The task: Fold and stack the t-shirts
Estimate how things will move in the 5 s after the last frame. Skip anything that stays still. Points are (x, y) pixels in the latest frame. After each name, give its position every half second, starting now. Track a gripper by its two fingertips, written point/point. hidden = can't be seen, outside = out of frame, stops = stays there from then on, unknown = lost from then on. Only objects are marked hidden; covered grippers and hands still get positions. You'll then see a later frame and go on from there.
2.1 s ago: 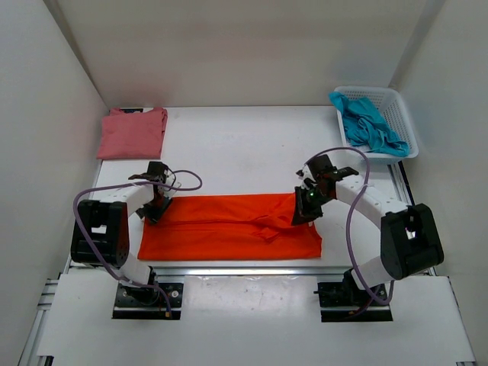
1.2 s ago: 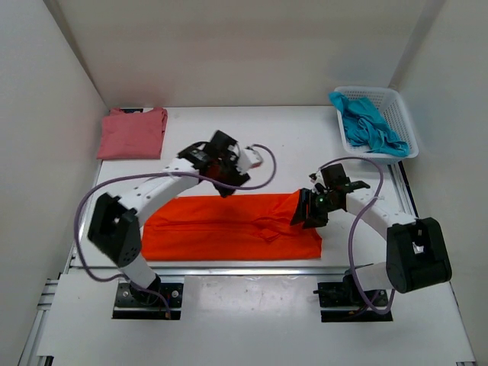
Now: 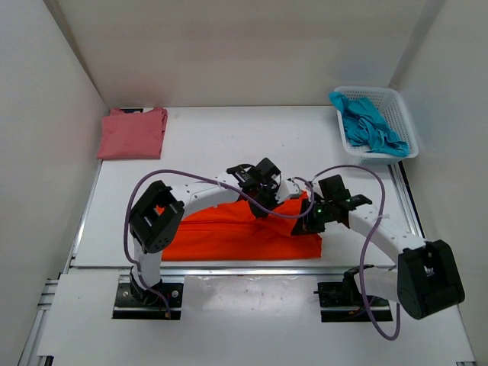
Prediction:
robot's left gripper: (267, 217)/(267, 217) (259, 227)/(259, 227) (255, 210)/(255, 210) (239, 198)/(239, 198) (241, 203)/(241, 204) (257, 211)/(260, 218) (263, 231)/(266, 237) (260, 217)/(268, 235) (230, 178)/(243, 194) (229, 192)/(234, 198) (232, 195)/(232, 195)
robot's right gripper: (292, 233)/(292, 233) (295, 242)/(299, 243) (291, 222)/(291, 222) (279, 233)/(279, 233) (274, 249)/(274, 249) (287, 232)/(287, 232) (296, 245)/(296, 245) (304, 229)/(308, 230) (300, 207)/(307, 211) (299, 210)/(300, 210) (303, 209)/(303, 209)

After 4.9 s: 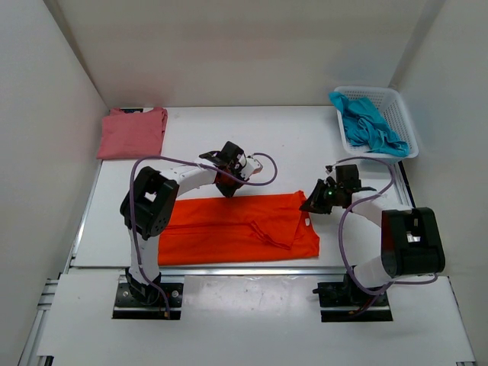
orange t-shirt: (230, 230) (230, 230) (230, 230) (231, 229) (236, 218) (238, 215) (238, 214) (238, 205) (254, 176) stops
robot's left gripper: (232, 196)/(232, 196) (231, 195)/(231, 195) (231, 196)/(231, 196) (230, 196)/(231, 196) (210, 176)/(223, 187) (169, 185)/(185, 193) (157, 202)/(173, 208) (148, 200)/(165, 203) (153, 197)/(169, 200) (169, 198)/(185, 205) (174, 204)/(189, 210)
robot's right gripper: (301, 208)/(301, 208) (303, 213)/(305, 214) (303, 191)/(315, 198) (302, 195)/(302, 195) (282, 120)/(293, 124) (307, 153)/(320, 156) (318, 200)/(330, 209) (310, 174)/(310, 174) (288, 119)/(303, 124) (270, 136)/(293, 134) (288, 198)/(305, 198)

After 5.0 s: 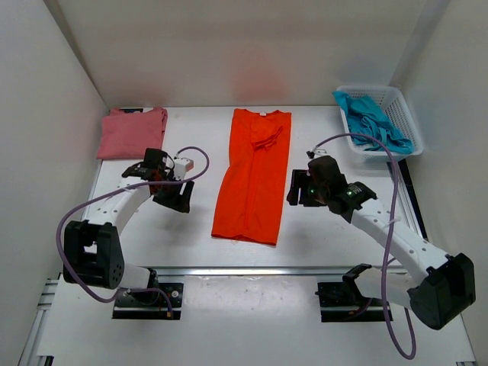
orange t-shirt: (254, 176) (254, 176) (254, 176) (254, 177) (259, 182) (261, 184) (261, 185) (261, 185) (261, 178) (262, 167) (262, 159)
robot's left gripper: (174, 204)/(189, 210) (187, 212)/(202, 222) (197, 223)/(211, 232) (200, 226)/(214, 234) (215, 216)/(223, 234) (210, 233)/(203, 250) (227, 237)/(217, 251) (228, 245)/(227, 246) (234, 231)/(234, 231) (243, 183)/(243, 183) (237, 165)/(237, 165)
robot's right gripper: (288, 197)/(305, 197) (280, 225)/(296, 228) (271, 238)/(285, 243) (272, 244)/(272, 244) (287, 247)/(287, 247) (287, 251)/(287, 251) (287, 252)/(287, 252) (287, 252)/(287, 252) (286, 235)/(286, 235) (288, 196)/(288, 196) (288, 172)/(288, 172)

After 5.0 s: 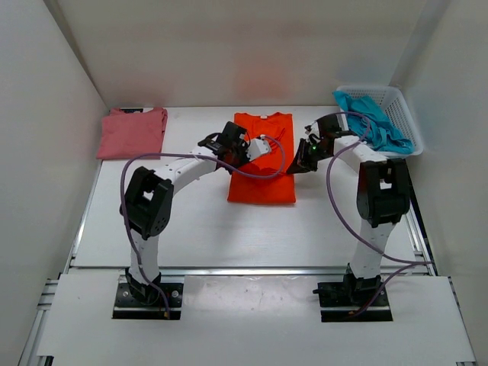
orange t-shirt: (262, 159) (265, 156) (265, 153) (265, 153) (265, 153) (265, 153) (265, 153) (265, 153) (264, 153) (263, 154) (254, 173)
robot's left gripper: (237, 165)/(237, 165) (237, 161)/(237, 161) (231, 152)/(239, 162) (223, 152)/(230, 168) (231, 187)/(234, 204) (234, 188)/(236, 205) (239, 180)/(241, 200) (239, 180)/(239, 199) (236, 190)/(236, 190) (236, 191)/(236, 191) (225, 214)/(225, 214)
robot's right gripper: (288, 172)/(288, 172) (290, 162)/(290, 162) (292, 152)/(297, 155) (293, 166)/(294, 167) (292, 181)/(292, 181) (292, 185)/(292, 185) (291, 188)/(301, 193) (289, 190)/(299, 196) (290, 189)/(294, 192) (290, 194)/(290, 194) (286, 206)/(286, 206)

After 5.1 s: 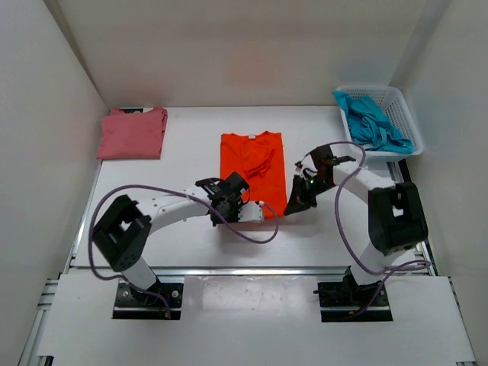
orange t-shirt: (252, 176) (252, 201) (252, 189) (258, 177) (257, 168) (252, 165) stops
robot's left gripper: (221, 219)/(221, 219) (208, 233)/(208, 233) (219, 170)/(219, 170) (231, 158)/(231, 158) (231, 151)/(231, 151) (209, 146)/(220, 152) (211, 159)/(227, 166) (213, 177)/(231, 178) (217, 173)/(234, 168) (223, 171)/(236, 167) (229, 169)/(229, 169)
robot's right gripper: (285, 213)/(285, 213) (285, 235)/(285, 235) (286, 183)/(286, 183) (290, 163)/(290, 163) (286, 141)/(289, 145) (283, 130)/(283, 130) (276, 144)/(276, 144) (292, 140)/(292, 140) (293, 137)/(293, 137) (286, 159)/(286, 159) (288, 159)/(288, 159)

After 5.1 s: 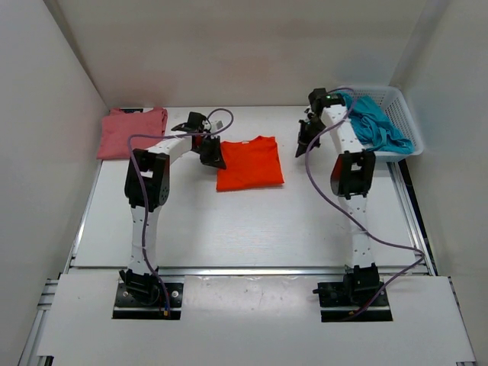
orange t-shirt: (249, 164) (204, 153) (171, 140) (146, 131) (136, 130) (132, 130) stops
robot's left gripper: (224, 167)/(224, 167) (181, 149)/(181, 149) (153, 121)/(153, 121) (121, 115)/(121, 115) (110, 117)/(110, 117) (86, 126)/(107, 130) (124, 142)/(145, 146) (188, 162)/(206, 170) (203, 164)/(221, 174) (199, 166)/(217, 175) (199, 167)/(217, 176)
robot's right gripper: (296, 156)/(296, 156) (318, 136)/(318, 136) (316, 141)/(316, 141) (313, 143)/(313, 143) (311, 143)/(311, 143) (306, 144)/(306, 144) (331, 129)/(333, 129) (386, 108)/(403, 118) (373, 138)/(385, 145) (372, 138)/(372, 138) (377, 126)/(397, 138)

